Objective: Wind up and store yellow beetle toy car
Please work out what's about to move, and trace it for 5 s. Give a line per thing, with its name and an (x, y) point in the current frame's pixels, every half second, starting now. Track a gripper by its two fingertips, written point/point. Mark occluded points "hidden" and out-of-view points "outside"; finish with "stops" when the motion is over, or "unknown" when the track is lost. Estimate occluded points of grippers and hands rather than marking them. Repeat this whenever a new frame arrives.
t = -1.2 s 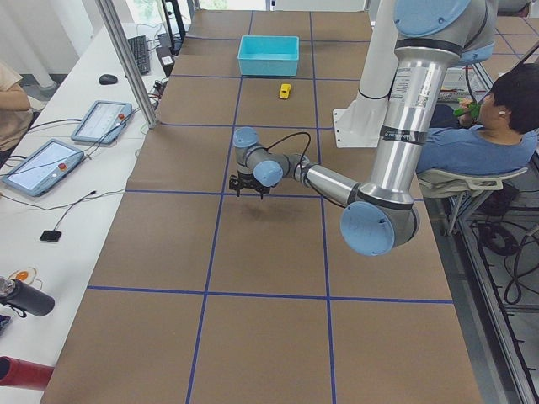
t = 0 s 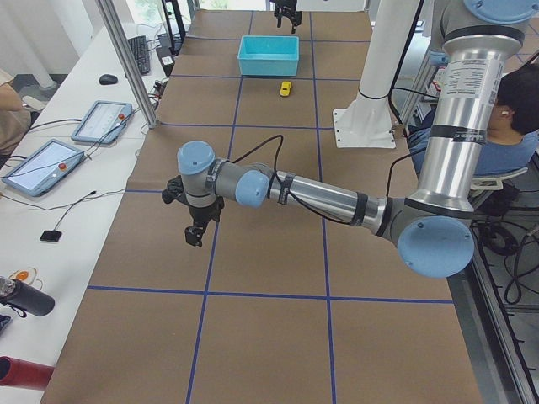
yellow beetle toy car: (286, 90) (286, 90) (286, 90) (286, 90) (285, 90) (285, 89) (285, 88) (282, 77) (276, 56) (272, 53) (268, 51)
robot's left gripper: (200, 244)/(216, 222) (217, 285)/(227, 255) (221, 290)/(230, 260) (223, 294)/(231, 263) (224, 295)/(231, 264) (228, 295)/(235, 264) (228, 295)/(236, 264) (229, 295)/(236, 264) (229, 296)/(236, 265) (230, 297)/(238, 266) (232, 300)/(239, 268)
robot's right gripper: (293, 32)/(280, 26) (293, 52)/(276, 48) (288, 68)/(271, 65) (293, 77)/(277, 74) (294, 84)/(278, 81) (293, 87)/(277, 84) (290, 89)/(280, 87) (288, 83)/(280, 81) (281, 55)/(273, 54) (281, 33)/(273, 33) (271, 42)/(264, 42)

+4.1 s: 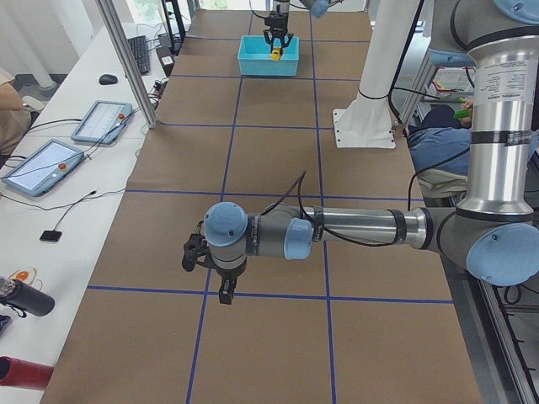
yellow beetle toy car: (275, 54) (271, 52) (267, 51) (264, 50) (266, 54) (267, 59) stops
robot's right gripper: (281, 52)/(273, 50) (280, 33)/(272, 32) (271, 43)/(263, 42) (268, 49)/(261, 49) (270, 55)/(263, 55) (272, 56)/(263, 56) (275, 50)/(260, 49) (260, 27)/(249, 21) (255, 2)/outside (260, 1)/outside (259, 3)/outside

